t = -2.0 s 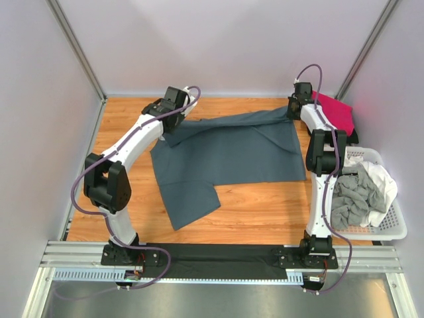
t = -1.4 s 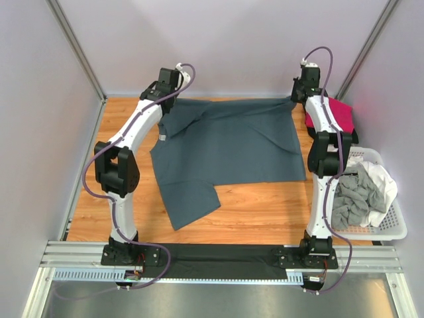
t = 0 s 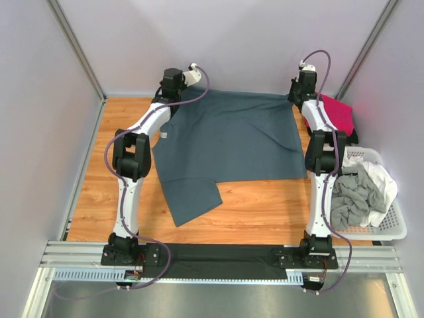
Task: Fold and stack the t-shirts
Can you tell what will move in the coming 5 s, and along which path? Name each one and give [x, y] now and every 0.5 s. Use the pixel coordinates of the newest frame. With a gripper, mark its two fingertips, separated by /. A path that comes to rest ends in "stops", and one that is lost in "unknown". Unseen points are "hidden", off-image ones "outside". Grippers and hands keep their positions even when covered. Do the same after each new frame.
dark blue-grey t-shirt: [222, 145] [222, 147] [222, 150] [222, 153] [223, 154] stops
robot's left gripper: [168, 78]/[168, 78] [163, 79]/[163, 79] [163, 99]/[163, 99] [163, 101]/[163, 101] [162, 109]/[162, 109] [162, 115]/[162, 115] [163, 123]/[163, 123] [165, 133]/[165, 133] [165, 136]/[165, 136] stops
robot's right gripper: [294, 96]/[294, 96] [296, 101]/[296, 101] [296, 110]/[296, 110] [296, 112]/[296, 112] [296, 114]/[296, 114] [296, 119]/[296, 119] [296, 123]/[296, 123] [296, 127]/[296, 127] [296, 129]/[296, 129] stops

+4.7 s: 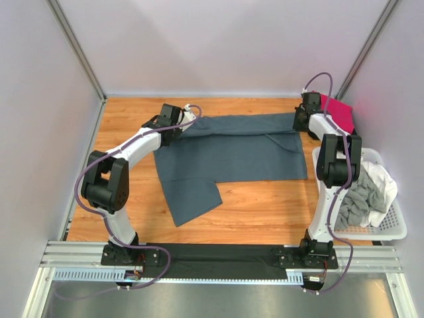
robot's left gripper: [164, 136]/[164, 136] [164, 140]/[164, 140] [157, 135]/[169, 144] [162, 121]/[177, 120] [166, 140]/[179, 136] [167, 159]/[176, 153] [169, 158]/[173, 156] [169, 154]/[169, 154] [174, 152]/[174, 152] [173, 153]/[173, 153] [178, 150]/[178, 150]
robot's right gripper: [298, 129]/[298, 129] [298, 130]/[298, 130] [291, 130]/[305, 132] [285, 106]/[303, 111] [274, 112]/[288, 117] stops

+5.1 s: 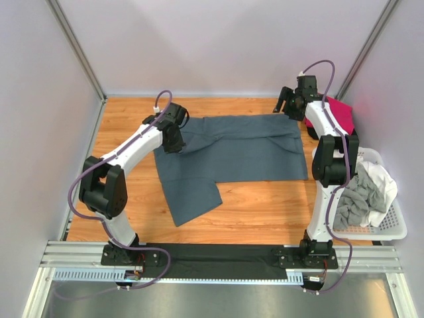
robot's left gripper: [177, 151]/[177, 151] [175, 157]/[179, 156] [152, 119]/[162, 113] [161, 117]/[169, 113] [164, 114]/[170, 111] [167, 114]/[167, 114] [161, 119]/[161, 119] [157, 120]/[157, 120] [151, 119]/[158, 115] [187, 114]/[196, 113] [195, 136]/[203, 136]
robot's right gripper: [275, 112]/[289, 117] [275, 112]/[289, 117] [274, 116]/[288, 122] [268, 118]/[282, 122] [269, 120]/[283, 125] [271, 124]/[285, 129] [273, 125]/[287, 130] [273, 125]/[287, 130] [271, 124]/[285, 129] [269, 108]/[284, 113] [269, 121]/[285, 126]

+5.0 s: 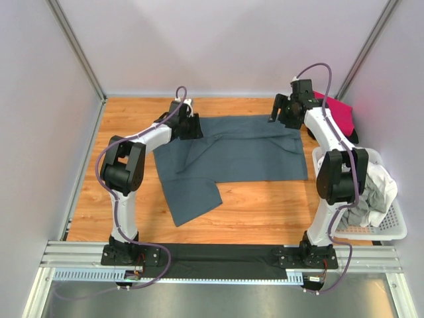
dark blue-grey t-shirt: [222, 157] [222, 157] [222, 157] [222, 157] [222, 157] [222, 157] [223, 158] [223, 158] [221, 158] [213, 156] [206, 153]
robot's left gripper: [194, 137]/[203, 136] [193, 140]/[202, 140] [198, 138]/[198, 138] [200, 143]/[200, 143] [209, 149]/[209, 149] [216, 159]/[216, 159] [196, 146]/[214, 148] [179, 124]/[185, 122] [166, 131]/[169, 129] [156, 133]/[158, 131] [152, 124]/[154, 122]
robot's right gripper: [269, 121]/[285, 126] [270, 125]/[286, 130] [270, 125]/[286, 130] [271, 126]/[287, 130] [275, 133]/[291, 138] [277, 137]/[294, 142] [279, 139]/[294, 145] [276, 126]/[284, 129] [276, 121]/[281, 124] [274, 123]/[280, 126] [268, 123]/[274, 126]

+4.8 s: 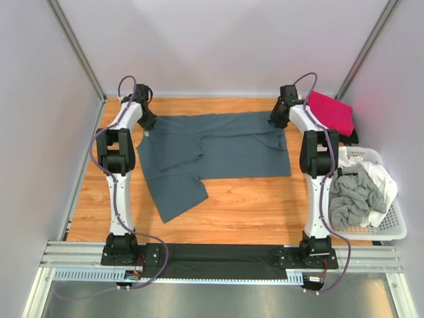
robot's left gripper: [150, 128]/[152, 127] [152, 123]/[157, 120] [152, 106]/[165, 99] [166, 127]/[175, 123] [167, 141]/[172, 139] [166, 143]/[172, 141] [165, 147]/[170, 145] [164, 150]/[169, 148] [164, 150]/[169, 148] [163, 150]/[171, 147] [167, 144]/[177, 140]
robot's right gripper: [271, 123]/[276, 126] [268, 116]/[274, 119] [273, 128]/[281, 131] [273, 142]/[279, 144] [276, 138]/[279, 139] [275, 137]/[278, 138] [277, 138]/[277, 138] [285, 136]/[285, 136] [295, 131]/[295, 131] [284, 128]/[290, 131] [279, 137]/[282, 139]

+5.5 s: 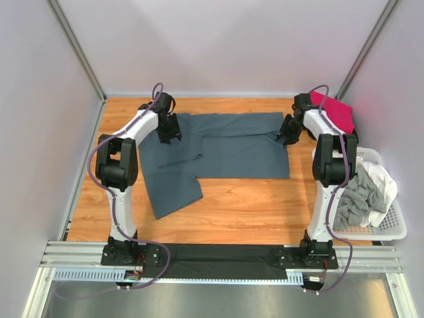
robot's right gripper: [277, 141]/[283, 144] [278, 145]/[283, 147] [282, 140]/[282, 140] [281, 135]/[286, 137] [280, 138]/[285, 140] [278, 136]/[283, 139] [281, 131]/[281, 131] [279, 134]/[284, 136] [278, 137]/[282, 138] [280, 137]/[280, 137] [287, 133]/[287, 133]

